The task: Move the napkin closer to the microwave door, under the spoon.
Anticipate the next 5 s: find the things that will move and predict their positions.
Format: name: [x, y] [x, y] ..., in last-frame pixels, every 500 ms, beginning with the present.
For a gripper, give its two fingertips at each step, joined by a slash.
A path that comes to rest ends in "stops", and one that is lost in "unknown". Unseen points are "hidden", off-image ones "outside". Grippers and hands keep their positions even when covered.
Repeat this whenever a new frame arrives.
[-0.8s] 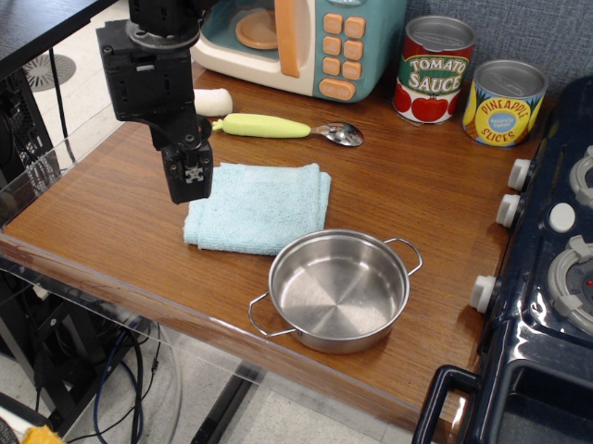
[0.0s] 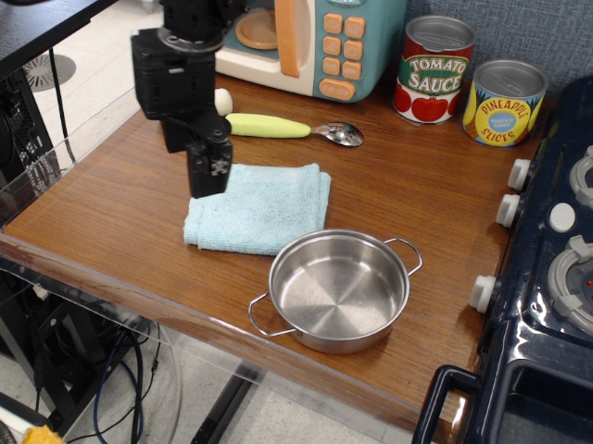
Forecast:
light blue folded napkin: [258, 208] [258, 208] [247, 202] [233, 195] [205, 178] [166, 153] [157, 147] [151, 155] [147, 159] stops
black robot gripper: [179, 149]/[208, 193] [229, 173]/[256, 215] [231, 178]/[259, 218] [221, 179]/[250, 216] [196, 166]/[230, 197] [144, 146]/[185, 169] [132, 142]/[173, 164] [123, 122]/[165, 144] [117, 107]/[160, 130] [116, 101]/[158, 123] [115, 94]/[157, 116]

